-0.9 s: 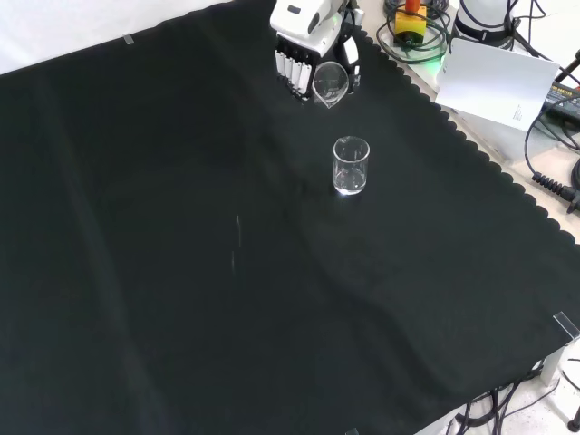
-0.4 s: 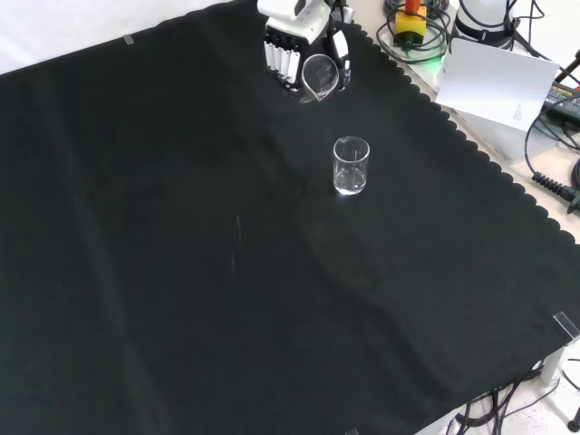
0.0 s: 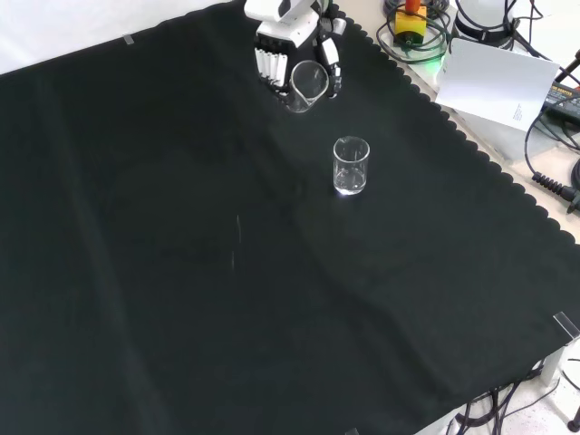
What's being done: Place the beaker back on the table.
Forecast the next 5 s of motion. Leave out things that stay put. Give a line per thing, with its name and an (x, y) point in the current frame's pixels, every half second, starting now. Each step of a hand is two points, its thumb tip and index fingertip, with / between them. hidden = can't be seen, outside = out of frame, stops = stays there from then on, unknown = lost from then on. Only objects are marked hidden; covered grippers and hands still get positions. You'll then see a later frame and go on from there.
clear glass beaker: (306, 86) (289, 94) (270, 91) (253, 116) (251, 132) (248, 142) (246, 151) (243, 157) (243, 165) (240, 160) (238, 161)
five-fingered robot hand: (331, 96)/(285, 100) (314, 102)/(267, 101) (295, 101)/(246, 96) (278, 124)/(229, 120) (276, 138)/(227, 136) (274, 147)/(225, 146) (271, 156)/(222, 155) (268, 162)/(220, 161) (268, 169)/(220, 169) (266, 166)/(218, 166) (264, 168)/(216, 167)

